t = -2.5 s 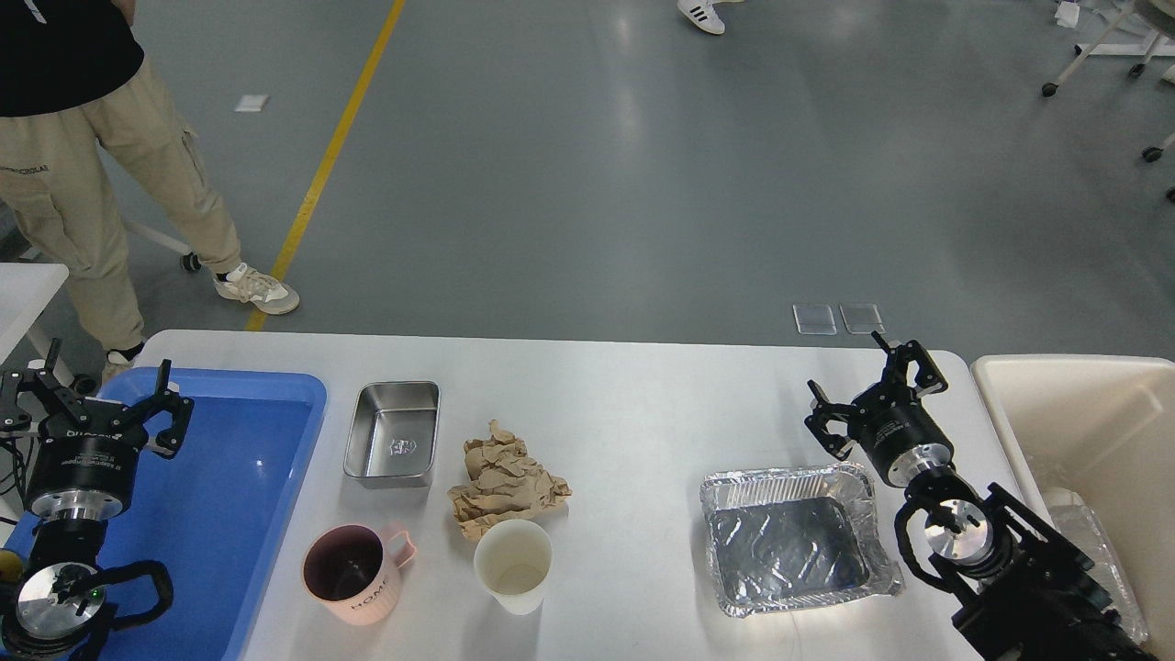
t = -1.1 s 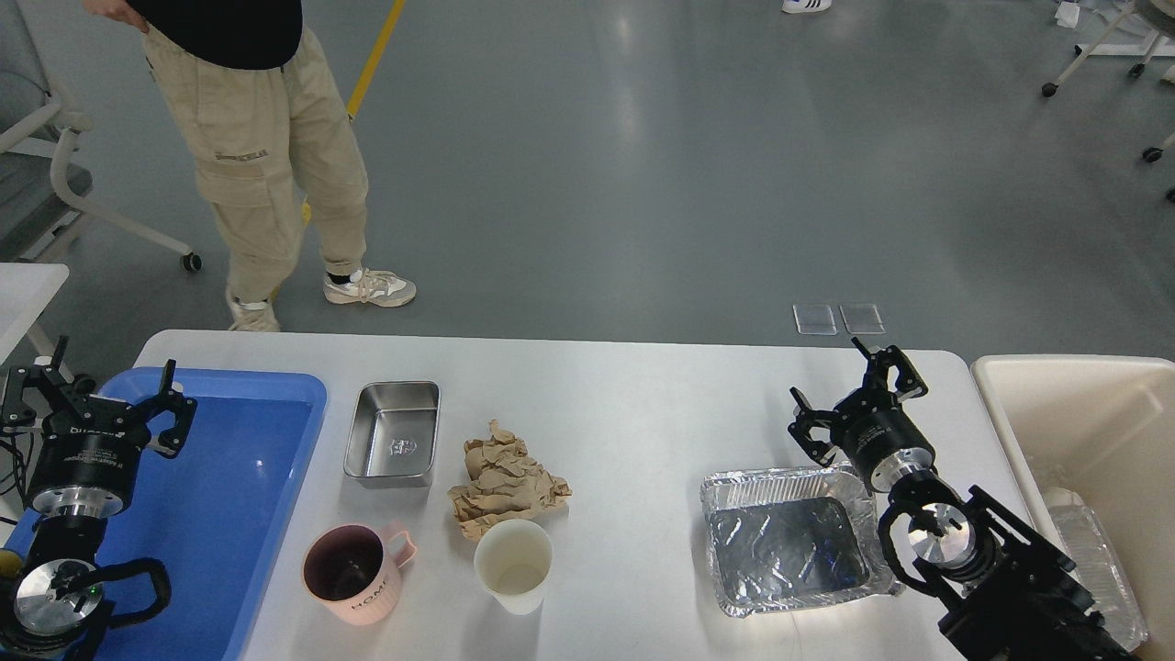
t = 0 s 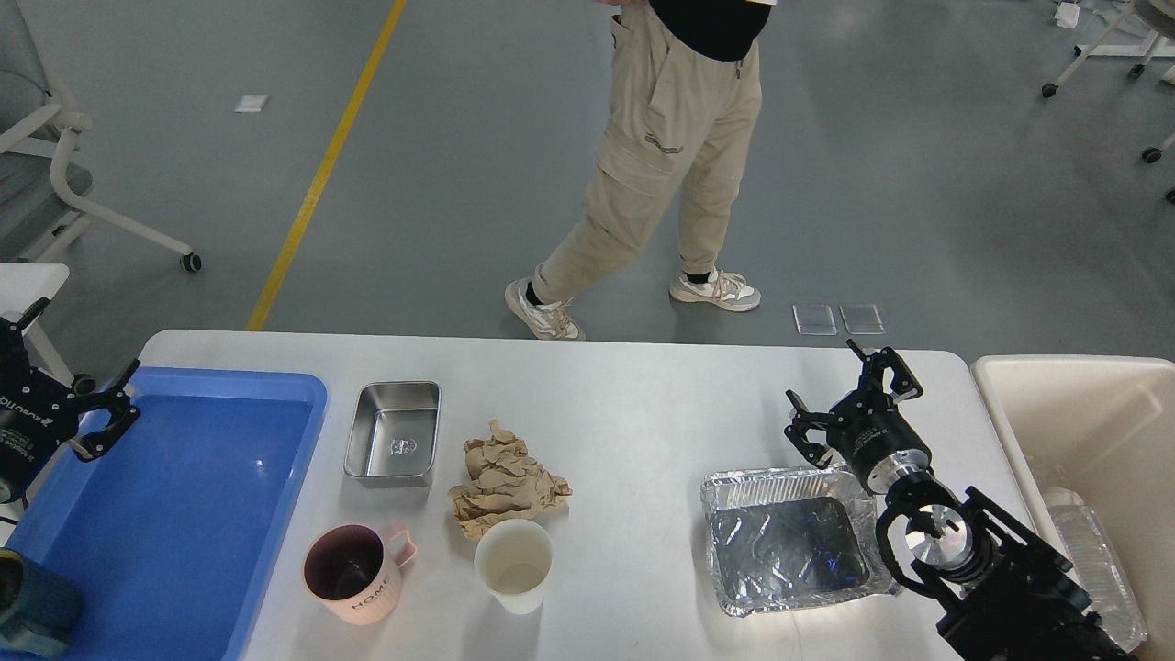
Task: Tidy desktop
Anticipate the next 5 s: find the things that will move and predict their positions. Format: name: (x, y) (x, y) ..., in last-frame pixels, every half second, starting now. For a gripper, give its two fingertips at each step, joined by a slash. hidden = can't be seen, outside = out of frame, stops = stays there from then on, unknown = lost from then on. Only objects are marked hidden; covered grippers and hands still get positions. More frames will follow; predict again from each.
robot's left gripper: (63, 303)/(146, 356) outside/(37, 453) outside outside outside outside outside/(3, 440) (125, 390)/(87, 462) (211, 440)/(142, 480) (308, 483)/(235, 494) (369, 504)/(300, 501)
robot's right gripper: (845, 338)/(790, 384) (844, 344)/(790, 390) (835, 352)/(784, 400) (830, 357)/(781, 406) (825, 359)/(776, 409) (818, 360)/(769, 410) stops

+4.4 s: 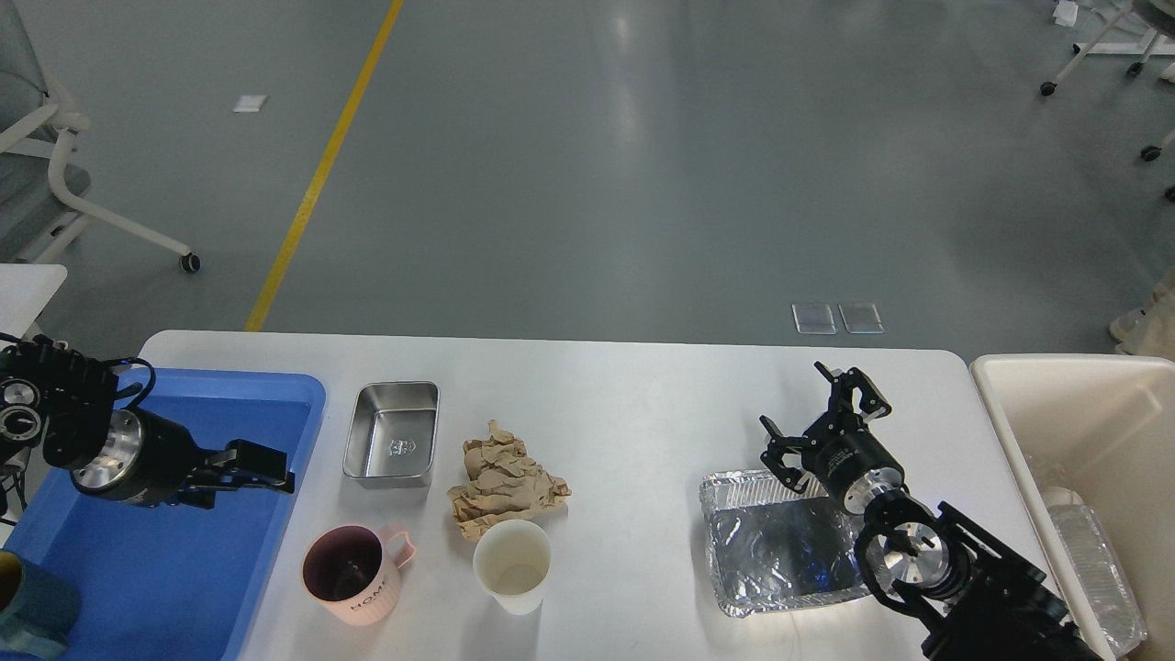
pink mug: (356, 573) (356, 573) (356, 573) (356, 573) (356, 573) (358, 578) (358, 515) (262, 477) (144, 453) (108, 507) (128, 575)
robot's left gripper: (292, 479)/(218, 493) (367, 496)/(298, 495) (336, 550)/(265, 540) (328, 557)/(284, 550) (321, 570)/(306, 567) (323, 565)/(323, 565) (326, 512)/(325, 512) (230, 471)/(228, 471) (108, 456)/(106, 456) (60, 503)/(58, 504) (83, 579)/(80, 579)

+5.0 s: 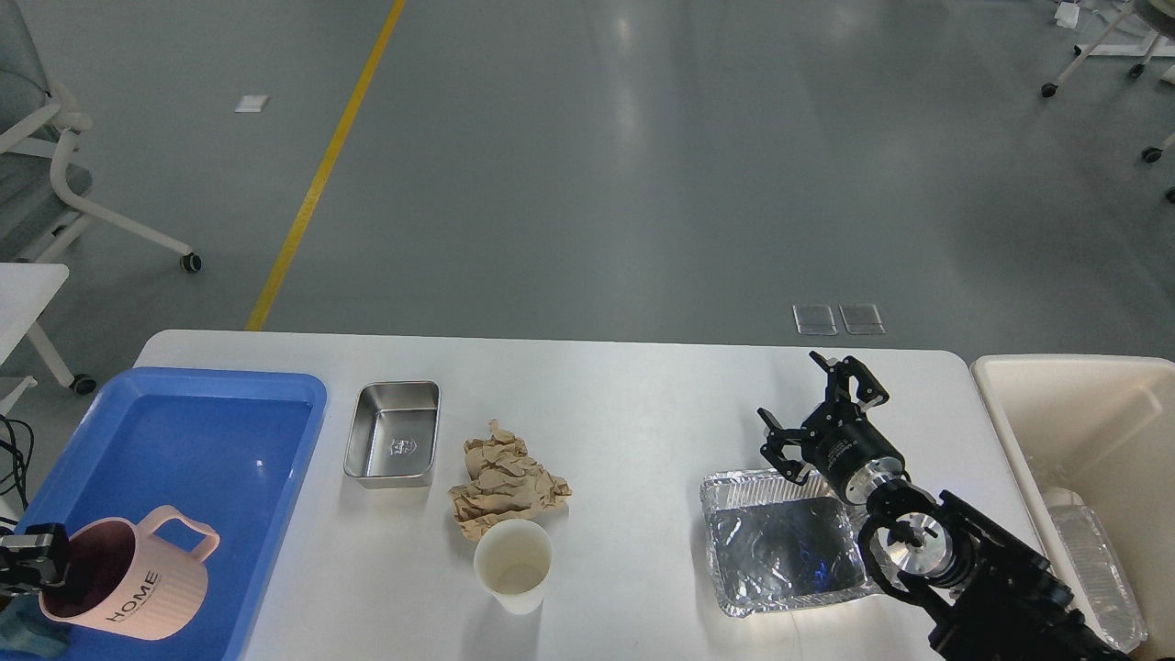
pink mug: (129, 575) (127, 584) (143, 591) (114, 597) (124, 603) (144, 609) stops
robot's left gripper: (83, 577)/(80, 578) (80, 596)/(77, 597) (98, 604)/(94, 605) (53, 617)/(48, 620) (95, 627)/(86, 631) (116, 620)/(34, 657) (84, 522)/(3, 571) (83, 430)/(40, 503) outside (84, 366)/(83, 439) (133, 363)/(124, 437)
robot's right gripper: (808, 351)/(761, 403) (811, 344)/(765, 396) (823, 342)/(777, 394) (832, 340)/(785, 392) (840, 338)/(792, 390) (841, 336)/(793, 388) (842, 330)/(794, 382) (839, 332)/(792, 385) (837, 344)/(792, 396) stops

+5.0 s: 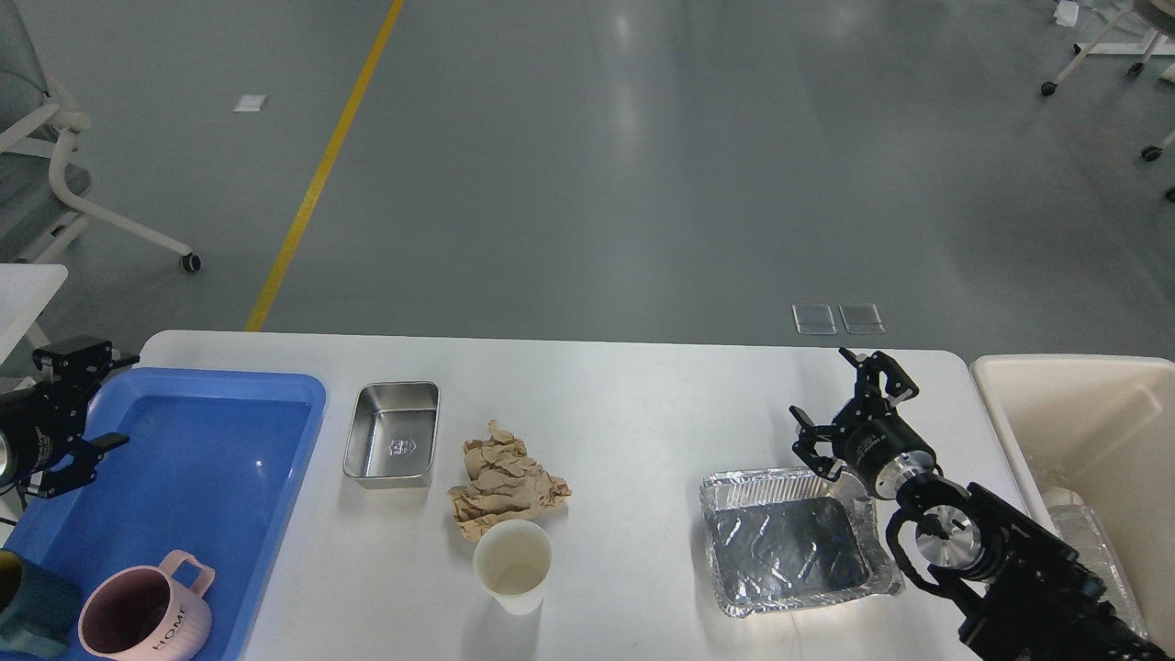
small steel tray: (393, 433) (393, 433) (393, 433) (393, 433) (393, 433) (393, 433) (393, 433) (393, 433) (394, 435) (399, 445) (419, 435)
robot's left gripper: (133, 363)/(124, 437) (67, 325)/(42, 404) (98, 383)/(60, 462) (109, 348)/(85, 426) (191, 377)/(132, 422) (303, 405)/(236, 414) (361, 436)/(298, 438) (357, 450)/(315, 448) (350, 451)/(338, 451) (352, 455)/(351, 455) (373, 445)/(372, 445)

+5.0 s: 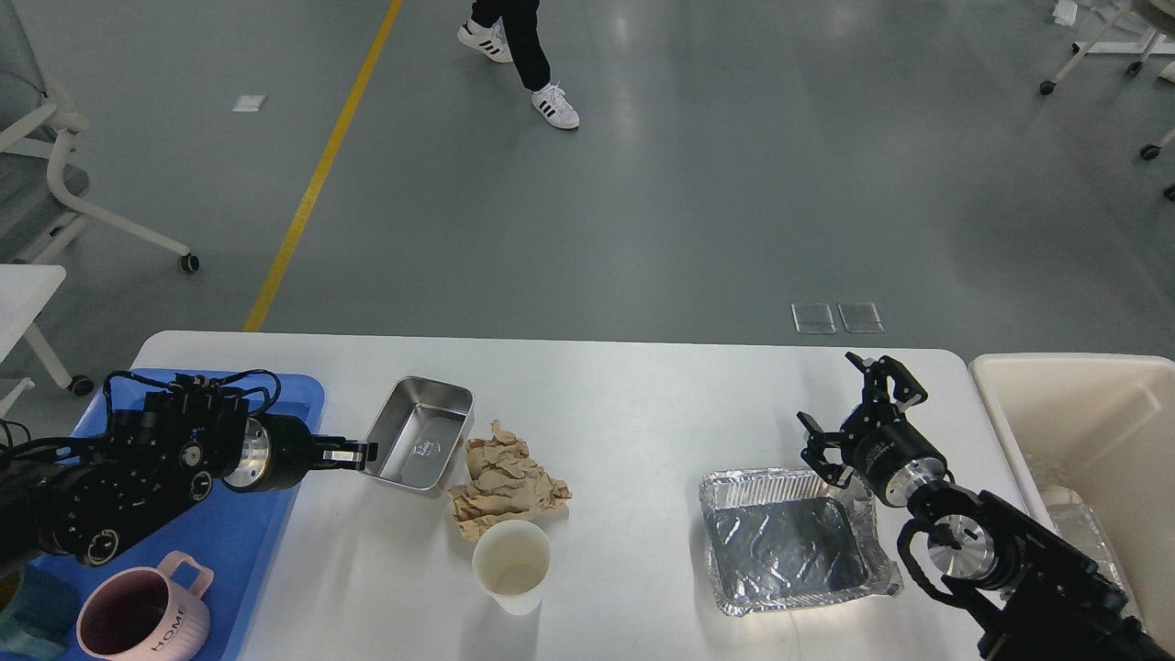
small steel tray: (419, 435) (298, 403) (183, 397) (115, 401) (151, 438) (193, 483) stops
robot's left gripper: (373, 445)/(372, 445) (247, 419)/(245, 418) (130, 413)/(128, 414) (64, 432)/(60, 433) (92, 464)/(86, 466) (158, 479)/(125, 490) (169, 467)/(103, 494) (179, 330)/(152, 383) (184, 236)/(217, 301) (184, 255)/(246, 311) (254, 284)/(311, 337)

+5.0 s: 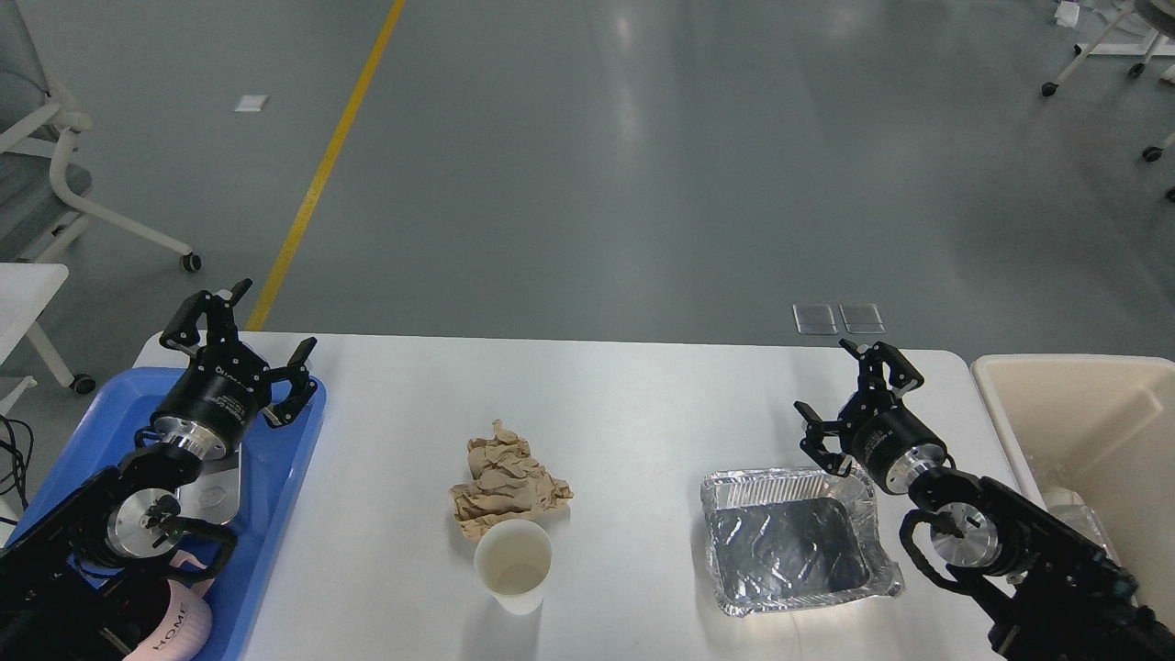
robot's left gripper: (252, 282)/(310, 335) (260, 303)/(315, 355) (253, 297)/(307, 351) (255, 300)/(309, 354) (251, 298)/(305, 353) (235, 293)/(289, 349) (223, 292)/(276, 349) (221, 292)/(274, 349) (199, 286)/(253, 344) (180, 276)/(234, 336) (169, 275)/(225, 337)
robot's right gripper: (839, 340)/(798, 396) (896, 299)/(854, 360) (926, 280)/(884, 345) (982, 299)/(958, 374) (1088, 320)/(1087, 400) (1169, 342)/outside outside outside (1038, 393)/(1087, 430) (929, 497)/(979, 512) (866, 533)/(915, 542)

